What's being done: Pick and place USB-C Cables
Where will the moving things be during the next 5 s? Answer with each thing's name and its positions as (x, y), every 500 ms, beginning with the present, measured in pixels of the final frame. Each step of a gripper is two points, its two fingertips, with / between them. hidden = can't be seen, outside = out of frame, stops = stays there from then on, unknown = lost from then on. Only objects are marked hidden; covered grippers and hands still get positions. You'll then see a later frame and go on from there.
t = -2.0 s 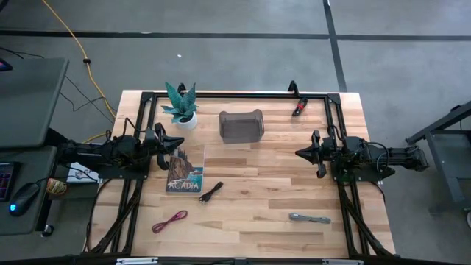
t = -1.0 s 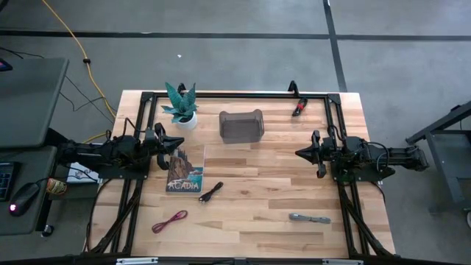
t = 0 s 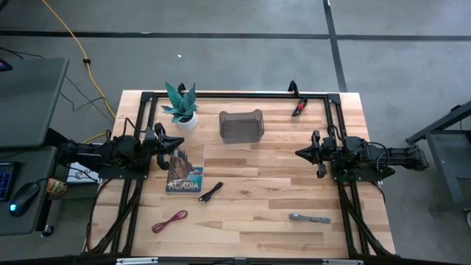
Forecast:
black cable with red tie: (300, 107) (300, 107) (300, 107) hidden hidden hidden hidden hidden hidden (290, 112) (285, 124)
robot's right gripper: (295, 153)/(295, 153) (297, 150)/(297, 150) (305, 115)/(307, 112) (299, 99)/(312, 100) (297, 108)/(308, 112) (291, 107)/(301, 112) (294, 107)/(302, 111) (295, 110)/(299, 111) (298, 111)/(299, 111) (294, 116)/(296, 116) (285, 129)/(285, 127)

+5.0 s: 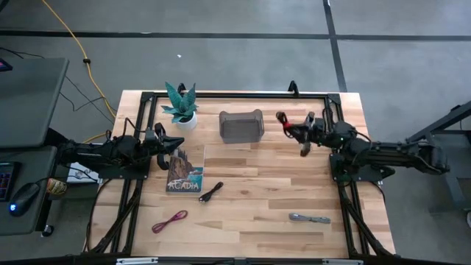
black cable with red tie: (285, 124) (285, 133) (285, 133) (266, 134) (247, 136) (239, 142) (238, 151) (239, 152) (239, 153) (237, 150) (223, 144)
robot's left gripper: (184, 140)/(184, 140) (184, 140)/(184, 140) (184, 139)/(184, 139) (187, 135)/(188, 139) (208, 136)/(210, 146) (229, 142)/(231, 153) (239, 144)/(240, 155) (240, 146)/(241, 158) (240, 150)/(240, 152) (239, 149)/(240, 150) (219, 139)/(219, 140)
robot's right gripper: (285, 129)/(285, 127) (285, 137)/(285, 135) (285, 137)/(285, 135) (275, 135)/(275, 133) (246, 136)/(246, 135) (239, 146)/(239, 145) (239, 155)/(239, 153) (239, 156)/(239, 155) (239, 156)/(239, 154) (240, 157)/(240, 148) (264, 149)/(264, 138)

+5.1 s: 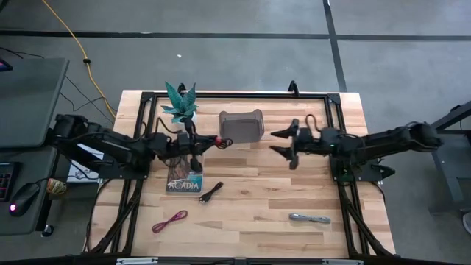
black cable with red tie: (220, 142) (221, 142) (233, 119) hidden hidden hidden hidden hidden hidden (232, 141) (231, 142)
gray plastic bin: (241, 127) (241, 127) (241, 127) (241, 127) (241, 127) (242, 127) (242, 130) (242, 131) (239, 133) (234, 134) (232, 136)
robot's left gripper: (218, 139)/(218, 140) (219, 139)/(219, 140) (234, 115)/(234, 116) (243, 121)/(243, 121) (239, 124)/(240, 124) (239, 123)/(239, 123) (242, 126)/(243, 126) (240, 131)/(241, 131) (238, 133)/(238, 133) (236, 135)/(236, 135) (239, 138)/(239, 138)

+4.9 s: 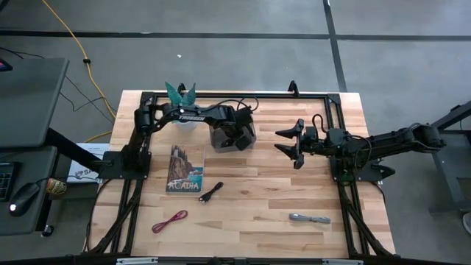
robot's left gripper: (238, 137)/(238, 137) (239, 139)/(239, 140) (238, 139)/(239, 140) (237, 138)/(239, 142) (236, 136)/(240, 143) (237, 135)/(241, 142) (239, 121)/(244, 128) (235, 107)/(239, 117) (219, 143)/(218, 154) (214, 148)/(214, 160) (214, 148)/(214, 160)

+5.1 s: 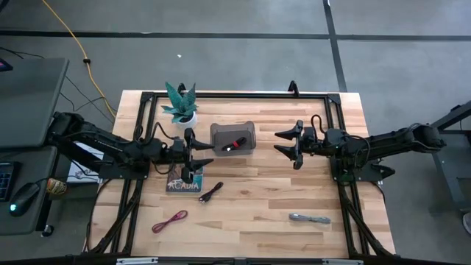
plain black cable: (210, 193) (210, 193) (210, 193) (210, 193) (210, 193) (210, 193) (210, 192) (210, 192) (213, 190) (219, 188) (222, 186)
robot's left gripper: (214, 148)/(214, 160) (218, 160)/(218, 171) (216, 179)/(220, 190) (212, 183)/(215, 193) (210, 185)/(215, 194) (213, 187)/(217, 197) (212, 189)/(215, 198) (211, 190)/(212, 194) (213, 193)/(213, 193) (230, 197)/(230, 197) (218, 168)/(218, 168)

